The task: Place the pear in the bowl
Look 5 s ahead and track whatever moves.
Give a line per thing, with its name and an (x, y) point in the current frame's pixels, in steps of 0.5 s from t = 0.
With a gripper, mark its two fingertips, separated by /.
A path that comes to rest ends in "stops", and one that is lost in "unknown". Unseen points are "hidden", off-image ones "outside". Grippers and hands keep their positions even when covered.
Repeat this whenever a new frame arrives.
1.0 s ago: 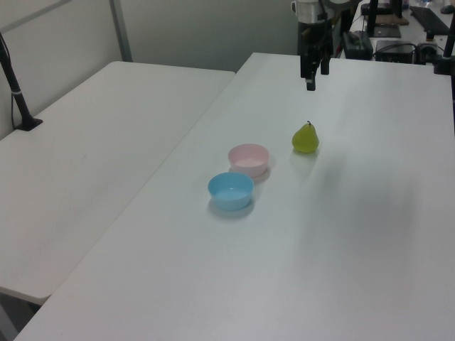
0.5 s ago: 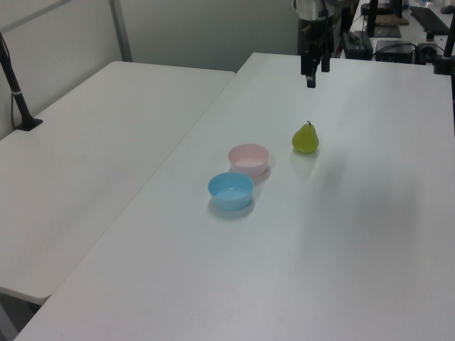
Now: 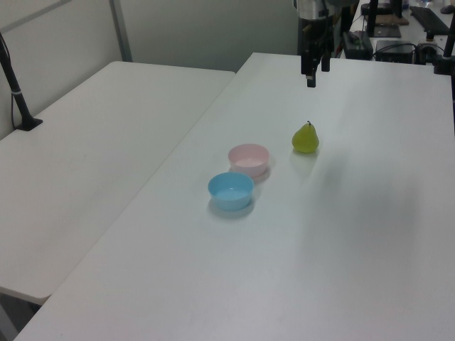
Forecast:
green pear: (306, 140) (306, 140) (306, 140) (306, 140) (306, 140) (304, 135) (299, 122) (284, 109) (265, 116) (252, 144) (245, 157)
gripper: (325, 73)/(312, 88) (326, 72)/(312, 87) (325, 76)/(313, 91) (322, 95)/(312, 110) (315, 119)/(306, 135) (313, 133)/(306, 151) (309, 129)/(303, 142) (295, 105)/(286, 115) (268, 118)/(256, 127) (257, 145)/(245, 155) (257, 155)/(243, 166)

